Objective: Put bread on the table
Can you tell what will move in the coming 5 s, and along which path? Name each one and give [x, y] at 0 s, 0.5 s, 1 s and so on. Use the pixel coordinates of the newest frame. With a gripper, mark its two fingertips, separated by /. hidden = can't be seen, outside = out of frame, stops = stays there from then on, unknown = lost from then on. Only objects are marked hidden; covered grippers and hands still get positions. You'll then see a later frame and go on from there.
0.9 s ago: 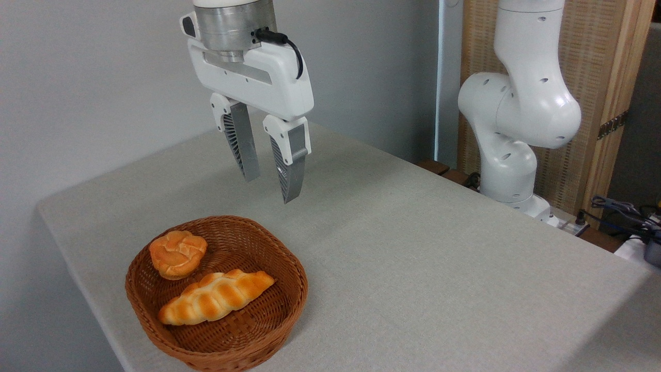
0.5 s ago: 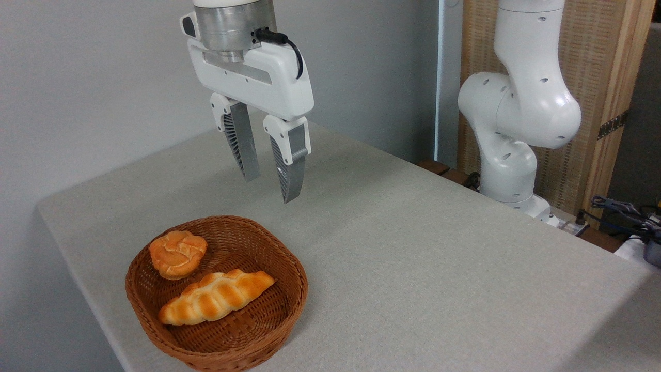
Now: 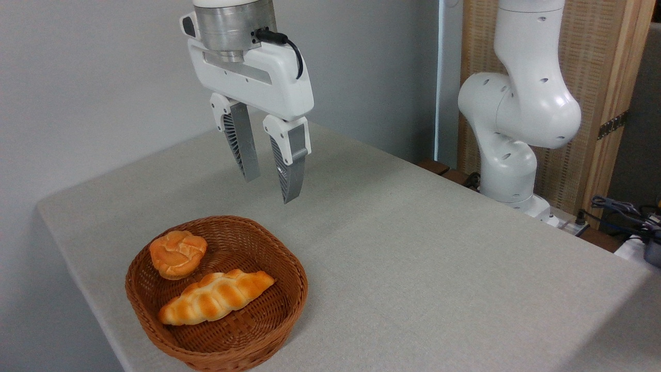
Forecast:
long striped bread roll: [216, 297] [216, 297] [216, 297] [216, 297] [216, 297] [215, 297] [215, 297] [214, 297] [214, 299] [210, 297] [215, 271]
white gripper with grey fingers: [252, 180]/[290, 200] [252, 180]/[290, 200] [251, 180]/[289, 200] [216, 196]/[254, 224] [206, 226]/[241, 256] [210, 248]/[241, 278] [216, 267]/[242, 297] [222, 286]/[244, 316] [222, 288]/[239, 311] [217, 283]/[231, 303] [219, 252]/[235, 271]

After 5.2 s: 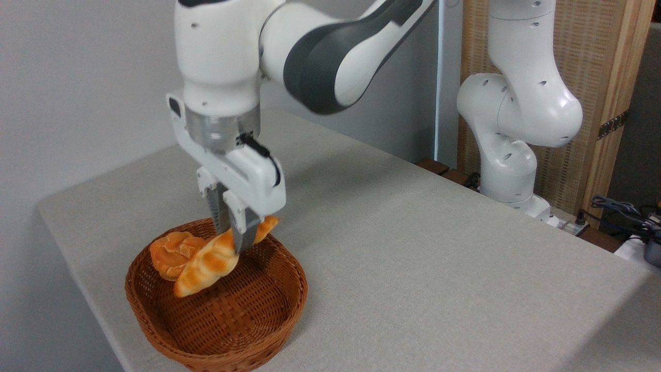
long striped bread roll: [221, 256] [278, 207] [299, 201] [318, 196] [317, 199] [323, 209] [328, 218] [332, 223] stops
white gripper with grey fingers: [224, 235]/[242, 252] [277, 187]/[294, 205] [300, 185]/[316, 200] [321, 183]/[335, 196] [318, 183]/[336, 200] [294, 171]/[315, 193] [269, 158]/[295, 185] [247, 157]/[277, 187] [237, 169]/[270, 197] [240, 175]/[273, 201] [241, 182]/[275, 207]

